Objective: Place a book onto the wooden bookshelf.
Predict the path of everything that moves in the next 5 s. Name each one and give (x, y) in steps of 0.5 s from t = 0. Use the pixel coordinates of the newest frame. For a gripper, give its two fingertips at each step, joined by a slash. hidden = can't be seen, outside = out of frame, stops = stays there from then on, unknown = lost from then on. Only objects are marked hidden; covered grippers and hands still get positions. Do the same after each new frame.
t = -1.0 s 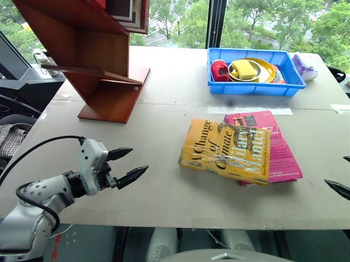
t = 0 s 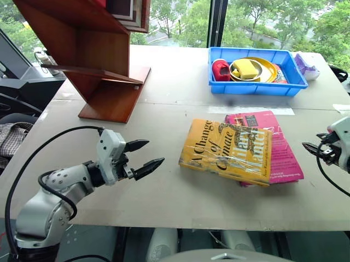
yellow book: (227, 149) (227, 149) (203, 150) (185, 150) (185, 150) (188, 149) (191, 149) (182, 132) (151, 47) (124, 45) (104, 54)
pink book: (259, 147) (259, 147) (237, 147) (221, 148) (221, 148) (223, 148) stops
left gripper: (149, 141)/(165, 158) (148, 142)/(164, 161) (148, 145)/(164, 163) (142, 151)/(159, 164) (157, 172)/(160, 171) (167, 166)/(171, 161) (177, 161)/(181, 151) (170, 150)/(173, 142) (143, 78)/(148, 66) (115, 63)/(113, 44) (95, 65)/(93, 43)
right gripper: (316, 135)/(302, 143) (294, 143)/(288, 150) (266, 146)/(265, 151) (250, 146)/(249, 152) (282, 150)/(273, 175) (277, 145)/(274, 177) (272, 140)/(274, 179) (264, 135)/(265, 173) (255, 115)/(253, 150) (252, 103)/(249, 138) (253, 93)/(248, 128)

